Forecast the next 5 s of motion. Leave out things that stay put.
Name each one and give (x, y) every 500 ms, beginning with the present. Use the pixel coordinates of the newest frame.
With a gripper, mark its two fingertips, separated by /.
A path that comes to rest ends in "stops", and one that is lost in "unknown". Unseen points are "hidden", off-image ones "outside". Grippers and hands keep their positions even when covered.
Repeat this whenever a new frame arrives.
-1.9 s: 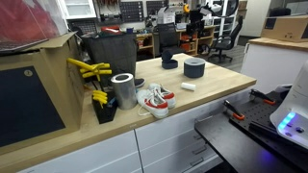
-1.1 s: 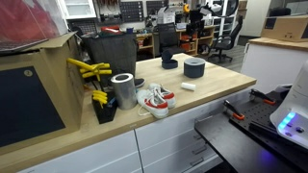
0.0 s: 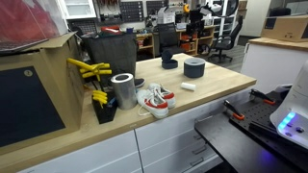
gripper: (198, 38)/(191, 42) (198, 38)/(191, 42) (198, 38)/(191, 42) (198, 38)/(191, 42) (198, 38)/(191, 42) (198, 38)/(190, 42) (197, 38)/(190, 43) (199, 45)/(192, 49) (201, 51)/(195, 55) (198, 54)/(192, 58) (195, 57)/(191, 60)

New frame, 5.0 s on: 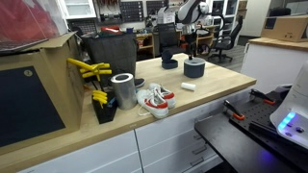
gripper: (195, 57)/(191, 60) (197, 59)/(194, 61) (195, 60)/(192, 63) (194, 64)/(191, 66) (190, 63)/(188, 66) (192, 62)/(190, 66) (196, 60)/(193, 64) (194, 62)/(191, 65) (189, 61)/(186, 64) (190, 61)/(185, 63) (192, 63)/(189, 64)

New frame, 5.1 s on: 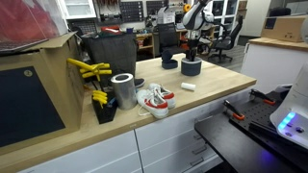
gripper: (192, 63)/(189, 64) (190, 63)/(187, 64) (188, 63)/(186, 65) (188, 65)/(187, 67) (188, 66)/(188, 68) (189, 67)/(189, 68) (191, 69)/(191, 69) (191, 68)/(191, 69) (189, 62)/(190, 65) (188, 62)/(189, 65) (187, 64)/(188, 67)

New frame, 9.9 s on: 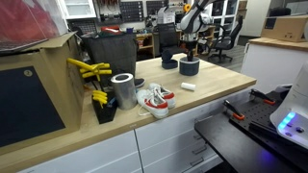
gripper: (190, 66)/(190, 66) (187, 57)/(187, 57) (187, 51)/(187, 52) (187, 46)/(186, 48) (190, 52)/(189, 53) (193, 57)/(192, 58) (191, 61)/(191, 63) (189, 64)/(189, 66) (186, 64)/(186, 67) (187, 64)/(187, 66) (190, 64)/(190, 66)

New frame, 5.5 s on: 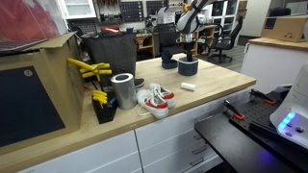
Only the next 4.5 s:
small white cylinder: hidden hidden hidden hidden hidden (168, 63) (165, 66) (160, 71) stops
small white cylinder: hidden hidden hidden hidden hidden (177, 48) (176, 48) (173, 46) (173, 54) (182, 64)
gripper: (189, 66)/(190, 67) (188, 65)/(189, 68) (187, 65)/(189, 68) (188, 70)/(189, 71) (188, 70)/(188, 71) (183, 56)/(183, 57) (180, 44)/(180, 44) (179, 44)/(179, 45) (175, 53)/(175, 54) (185, 66)/(186, 66)

